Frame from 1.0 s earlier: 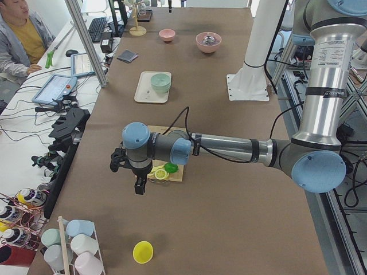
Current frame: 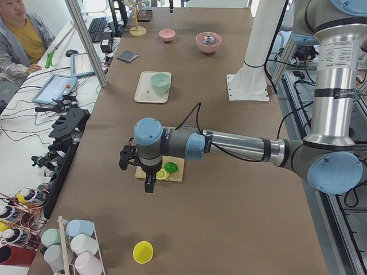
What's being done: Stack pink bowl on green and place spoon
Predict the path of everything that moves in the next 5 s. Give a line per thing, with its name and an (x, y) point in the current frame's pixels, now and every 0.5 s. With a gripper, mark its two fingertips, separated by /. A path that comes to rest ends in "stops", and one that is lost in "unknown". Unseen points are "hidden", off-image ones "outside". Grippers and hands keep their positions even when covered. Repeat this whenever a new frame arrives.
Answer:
small pink bowl: (167, 36) (167, 36) (167, 36) (167, 36) (165, 36) (164, 36) (163, 45) (161, 58) (159, 71) (160, 75) (161, 78)
robot's left gripper: (151, 189)/(155, 170) (152, 188)/(156, 168) (153, 186)/(157, 166) (150, 183)/(154, 164) (149, 182)/(154, 162) (149, 180)/(153, 161) (151, 157)/(151, 139) (152, 144)/(150, 129) (154, 143)/(151, 130) (156, 145)/(153, 132) (159, 150)/(155, 140)
robot's right gripper: (172, 11)/(171, 6) (175, 14)/(174, 10) (172, 20)/(171, 16) (170, 30)/(169, 26) (171, 32)/(171, 28) (169, 31)/(168, 31) (161, 38)/(161, 38) (162, 60)/(163, 60) (163, 68)/(164, 68) (163, 71)/(163, 71) (161, 70)/(165, 68)

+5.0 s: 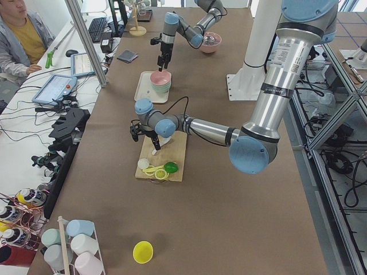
white spoon: (162, 143) (162, 143) hidden hidden hidden hidden hidden hidden hidden (158, 82) (158, 82)
robot's left gripper: (159, 150)/(155, 140) (159, 150)/(157, 145) (157, 141)/(156, 140) (149, 105)/(149, 105) (151, 83)/(151, 82) (155, 87)/(152, 78) (152, 114)/(153, 100) (147, 166)/(154, 150) (140, 183)/(145, 166) (141, 180)/(146, 162) (137, 184)/(142, 165)
robot's right gripper: (161, 70)/(165, 68) (160, 66)/(166, 63) (160, 55)/(166, 53) (162, 34)/(166, 31) (166, 28)/(169, 25) (166, 26)/(169, 22) (166, 18)/(168, 15) (169, 13)/(170, 9) (172, 12)/(172, 7) (170, 11)/(170, 7) (169, 11)/(169, 6)

